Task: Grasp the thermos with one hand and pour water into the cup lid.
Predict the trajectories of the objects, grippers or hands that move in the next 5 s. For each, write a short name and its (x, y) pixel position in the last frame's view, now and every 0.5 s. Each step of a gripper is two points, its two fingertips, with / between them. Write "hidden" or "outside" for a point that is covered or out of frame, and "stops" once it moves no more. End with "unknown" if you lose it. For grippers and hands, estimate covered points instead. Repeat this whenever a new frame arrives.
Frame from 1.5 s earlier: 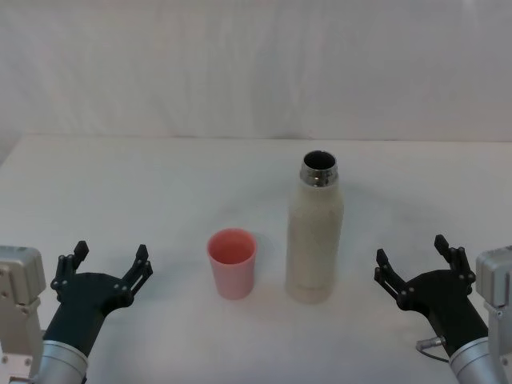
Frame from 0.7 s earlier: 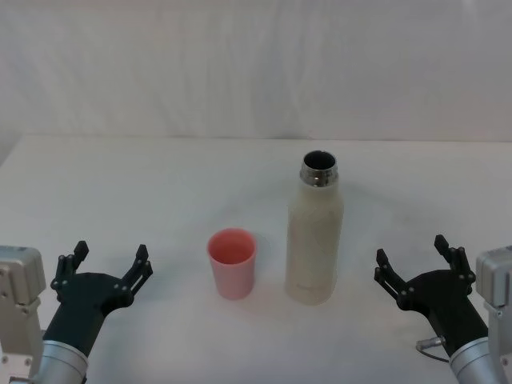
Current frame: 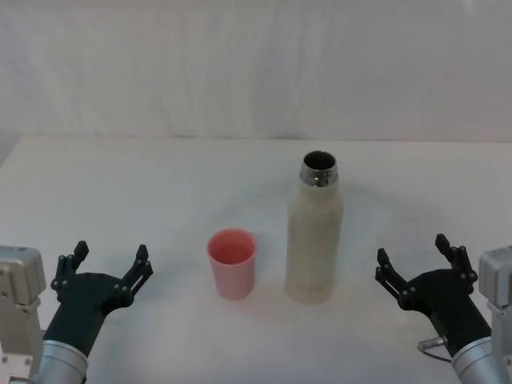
robot's right gripper: (384, 252)/(439, 241) (381, 254)/(435, 238) (354, 267)/(401, 242) (330, 266)/(375, 240) (316, 258)/(359, 235) (307, 250)/(349, 228) (299, 243)/(342, 221) (293, 240)/(336, 218) (290, 239)/(332, 217) (287, 236)/(330, 215) (286, 233)/(329, 213)

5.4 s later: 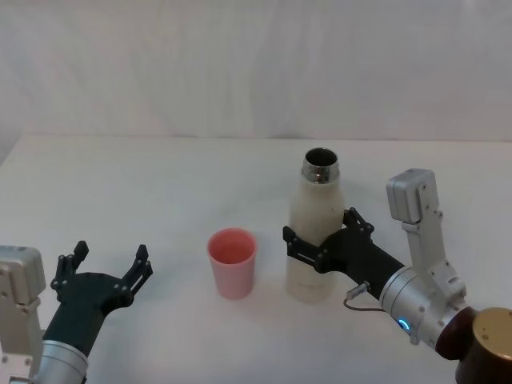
cream thermos bottle: (315, 228) (316, 228) (317, 229) (331, 223) (343, 211) (332, 204) (321, 207) (320, 212) (320, 217) stops
robot's right gripper: (286, 231)/(329, 211) (287, 231)/(328, 211) (287, 231)/(328, 212) (300, 228)/(342, 207) (316, 218)/(359, 188) (306, 218)/(344, 180) (298, 226)/(328, 184) (299, 231)/(324, 187) (300, 238)/(321, 193) (299, 241)/(317, 195) (302, 240)/(317, 194)

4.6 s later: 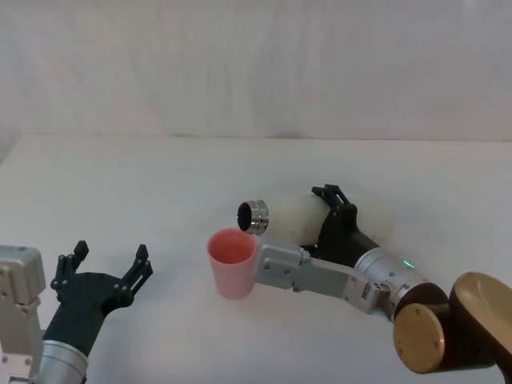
cream thermos bottle: (321, 219) (321, 217) (321, 215) (321, 215) (322, 215) (319, 212) (317, 211) (316, 209) (317, 207) stops
robot's right gripper: (300, 241)/(317, 195) (303, 240)/(317, 194) (303, 236)/(315, 190) (305, 235)/(314, 190) (306, 236)/(314, 190) (305, 234)/(311, 189) (302, 233)/(307, 188) (302, 230)/(306, 185) (305, 230)/(307, 185) (305, 228)/(306, 183) (304, 226)/(304, 182)

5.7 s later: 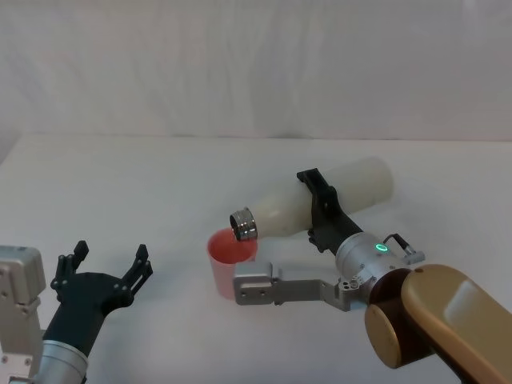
cream thermos bottle: (315, 200) (314, 197) (312, 195) (312, 193) (312, 192) (312, 191) (315, 192) (322, 190) (330, 190) (337, 196) (341, 202)
robot's right gripper: (304, 223)/(302, 179) (304, 221)/(302, 177) (300, 219)/(298, 175) (301, 217)/(299, 173) (301, 216)/(299, 172) (300, 215)/(298, 171) (304, 216)/(302, 172) (305, 215)/(311, 170) (312, 206)/(337, 160) (325, 211)/(365, 171) (313, 210)/(358, 184)

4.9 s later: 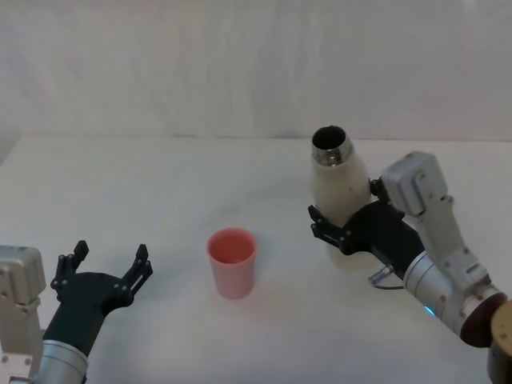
cream thermos bottle: (343, 202) (334, 202) (321, 201) (309, 201) (305, 203) (304, 206) (305, 209) stops
robot's right gripper: (314, 210)/(360, 181) (308, 207)/(350, 188) (293, 202)/(333, 185) (282, 204)/(322, 186) (276, 206)/(316, 188) (277, 209)/(317, 191) (278, 213)/(317, 195) (278, 214)/(317, 195) (277, 214)/(319, 195) (277, 215)/(318, 196) (285, 219)/(327, 199)

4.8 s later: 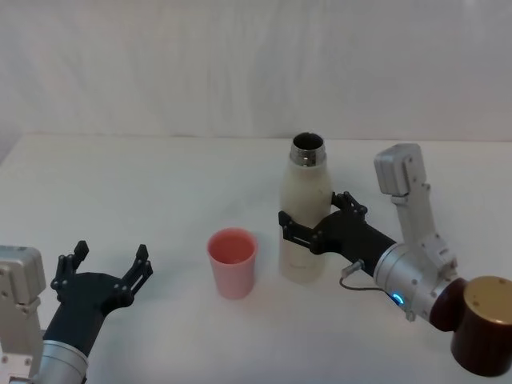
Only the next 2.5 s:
robot's right gripper: (282, 217)/(324, 197) (291, 226)/(333, 205) (321, 244)/(366, 223) (355, 257)/(401, 239) stops

